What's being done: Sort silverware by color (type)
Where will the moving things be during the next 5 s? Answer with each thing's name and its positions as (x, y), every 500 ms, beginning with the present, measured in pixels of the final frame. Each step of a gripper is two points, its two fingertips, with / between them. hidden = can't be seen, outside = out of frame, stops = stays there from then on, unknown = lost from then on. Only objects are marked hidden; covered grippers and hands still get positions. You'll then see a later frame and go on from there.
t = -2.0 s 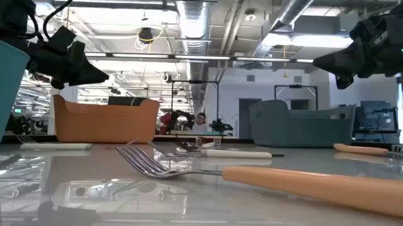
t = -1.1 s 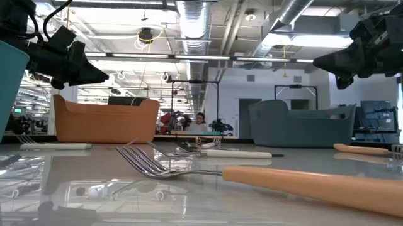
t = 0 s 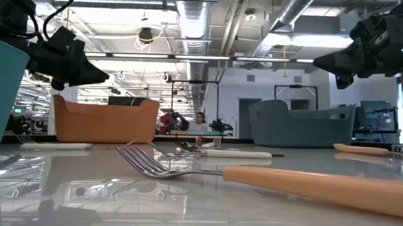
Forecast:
robot's left gripper: (106, 79)/(109, 76) (111, 78)/(112, 71) (115, 70)/(114, 64) (127, 72)/(126, 68) (138, 76)/(137, 73) (145, 78)/(144, 76) (149, 74)/(149, 71) (149, 72)/(149, 69) (147, 77)/(146, 75) stops
robot's right gripper: (313, 66)/(312, 67) (313, 58)/(312, 59) (313, 40)/(312, 42) (301, 35)/(300, 36) (272, 24)/(271, 26) (281, 69)/(280, 70) (358, 94)/(363, 95) (397, 118)/outside (391, 140)/outside (398, 155)/outside (394, 155)/(401, 155)

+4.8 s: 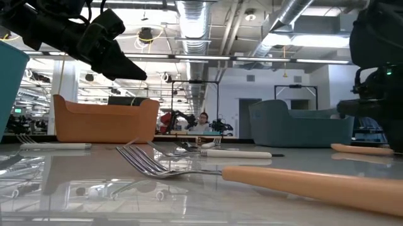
white-handled fork: (390, 149) (375, 135) (330, 94) (303, 79) (301, 93) hidden hidden hidden hidden hidden hidden
orange-handled utensil: (372, 151) (359, 151) stops
robot's left gripper: (147, 77)/(146, 75) (147, 77)/(146, 75) (147, 76)/(147, 73) (153, 61)/(154, 57) (153, 61)/(155, 56) (153, 60)/(155, 56) (153, 61)/(155, 56) (153, 54)/(153, 48) (156, 38)/(155, 32) (156, 40)/(156, 34) (155, 43)/(155, 37)
robot's right gripper: (400, 158)/outside (376, 131)/(383, 131) (315, 71)/(318, 70) (291, 82)/(290, 81) (296, 97)/(295, 96) (296, 95)/(293, 91) (287, 61)/(286, 67) (383, 66)/(369, 79) outside outside outside

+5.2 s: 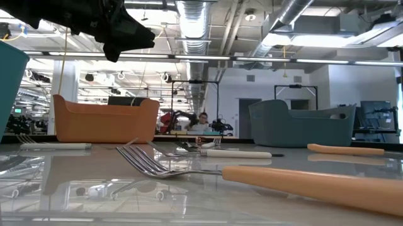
orange-handled fork: hidden hidden (373, 97) (285, 69) (209, 56) (165, 50) hidden hidden hidden hidden hidden
robot's left gripper: (155, 43)/(155, 37) (155, 44)/(155, 38) (154, 46)/(155, 40) (153, 50)/(153, 45) (147, 64)/(147, 60) (125, 92)/(124, 89) (118, 89)/(116, 86) (117, 90)/(115, 87) (117, 90)/(115, 87) (135, 76)/(135, 75) (131, 87)/(135, 83)
robot's right gripper: outside outside (392, 99)/(387, 99) (288, 75)/(287, 75) (202, 52)/(203, 52) (150, 51)/(151, 51) (126, 75)/(128, 75) (133, 76)/(139, 76) (230, 36)/(230, 45) (279, 52)/(272, 61) (289, 27)/(288, 39)

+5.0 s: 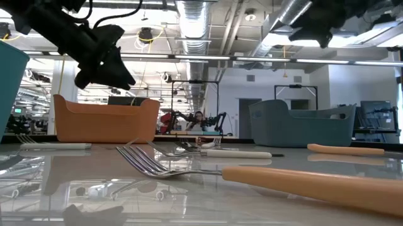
dark metal fork: (42, 142) (42, 142) (42, 142) (42, 142) (42, 142) (42, 142) (42, 142) (42, 142) (40, 142) (51, 139) (112, 97)
robot's left gripper: (131, 87)/(135, 83) (127, 92)/(131, 88) (126, 98)/(128, 95) (142, 110)/(147, 106) (121, 114)/(123, 111) (79, 125)/(74, 124) (96, 107)/(90, 106) (53, 131)/(42, 130) (39, 142)/(26, 142) (44, 144)/(44, 144) (116, 102)/(116, 102)
robot's right gripper: (289, 27)/(288, 39) (298, 4)/(295, 23) (281, 23)/(284, 39) (277, 45)/(280, 53) (271, 45)/(272, 57) (283, 24)/(282, 39) (302, 21)/(298, 35) (304, 21)/(299, 36) (300, 24)/(296, 38) stops

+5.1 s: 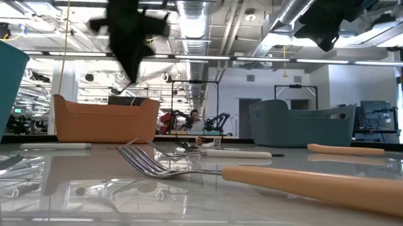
robot's left gripper: (135, 83)/(135, 83) outside outside outside outside outside (122, 34)/(125, 26) (150, 83)/(155, 79) (143, 92)/(151, 88) (127, 97)/(130, 93) (152, 87)/(156, 84)
robot's right gripper: (300, 23)/(296, 37) (301, 24)/(294, 35) (292, 12)/(284, 22) (283, 17)/(279, 28) (283, 25)/(279, 38) (254, 22)/(251, 43) (224, 16)/(227, 37) (230, 58)/(234, 65) (237, 65)/(240, 72) (258, 70)/(264, 84) (318, 76)/(322, 85)

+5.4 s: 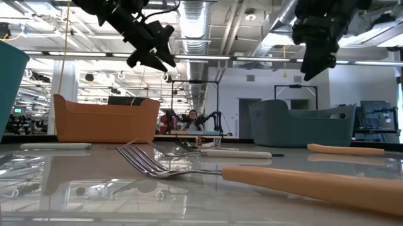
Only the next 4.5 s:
white-handled fork: (211, 153) (211, 153) (211, 153) (211, 153) (211, 153) (218, 144) (240, 100) (263, 64) (294, 61) (297, 84)
robot's left gripper: (168, 71)/(175, 67) (168, 72)/(174, 67) (156, 84)/(159, 78) (153, 84)/(153, 77) (151, 85)/(151, 78) (151, 85)/(151, 78) (154, 84)/(154, 77) (161, 80)/(162, 74) (166, 78)/(172, 72) (164, 78)/(173, 71)
robot's right gripper: (301, 72)/(304, 81) (289, 62)/(293, 75) (250, 55)/(249, 78) (213, 123)/(213, 135) (211, 153)/(211, 155) (228, 175)/(228, 173) (241, 141)/(241, 142) (260, 58)/(260, 60) (289, 62)/(289, 62) (295, 84)/(294, 84)

